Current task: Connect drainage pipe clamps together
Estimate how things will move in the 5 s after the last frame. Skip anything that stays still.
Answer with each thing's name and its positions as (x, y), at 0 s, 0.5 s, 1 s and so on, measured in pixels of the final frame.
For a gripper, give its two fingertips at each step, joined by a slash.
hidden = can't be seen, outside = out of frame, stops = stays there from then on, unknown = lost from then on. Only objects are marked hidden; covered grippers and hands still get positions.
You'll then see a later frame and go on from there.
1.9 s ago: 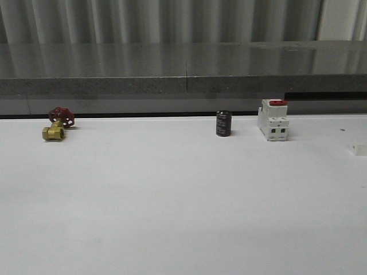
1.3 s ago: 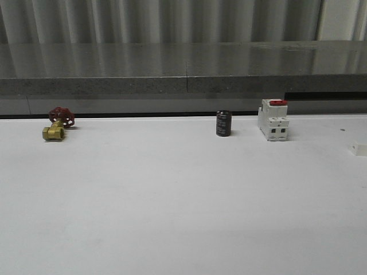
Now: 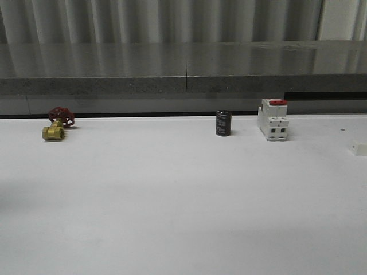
white half-ring pipe clamp: hidden hidden hidden hidden hidden hidden (71, 116) (119, 150) (120, 158) (115, 160) (115, 172)
robot's left gripper: outside outside outside outside outside outside (17, 119)/(28, 118) (97, 152)/(107, 152) (99, 159)/(109, 159) (94, 159)/(103, 159) (91, 169)/(104, 170)

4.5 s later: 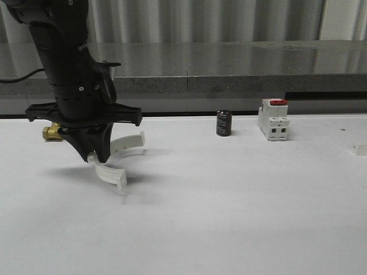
white half-ring pipe clamp: (115, 160) (115, 172) stops
robot's left gripper: (94, 159)/(103, 159) (91, 169)/(104, 170) (84, 146)/(117, 148) (15, 49)/(54, 46) outside outside outside stops

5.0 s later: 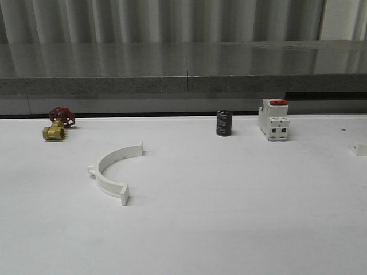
white half-ring pipe clamp: (360, 149) (360, 149) (360, 149) (361, 149) (362, 147) (356, 138) (316, 125) (225, 141) (179, 154) (164, 166) (157, 171)
robot's right gripper: outside outside outside outside outside outside (331, 110)/(347, 109) (232, 128)/(246, 128) (180, 147)/(193, 147) (177, 155)/(190, 156) (174, 163)/(187, 164)

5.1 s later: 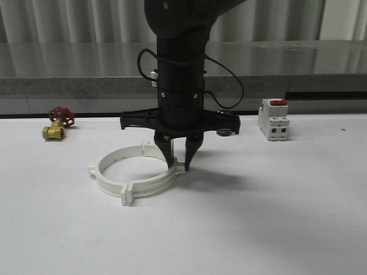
robot's right gripper: (173, 165)/(186, 166) (172, 166)/(185, 167) (172, 166)/(184, 167) (166, 165)/(188, 167) (157, 144)/(182, 147) (221, 60)/(247, 60) outside outside outside outside outside

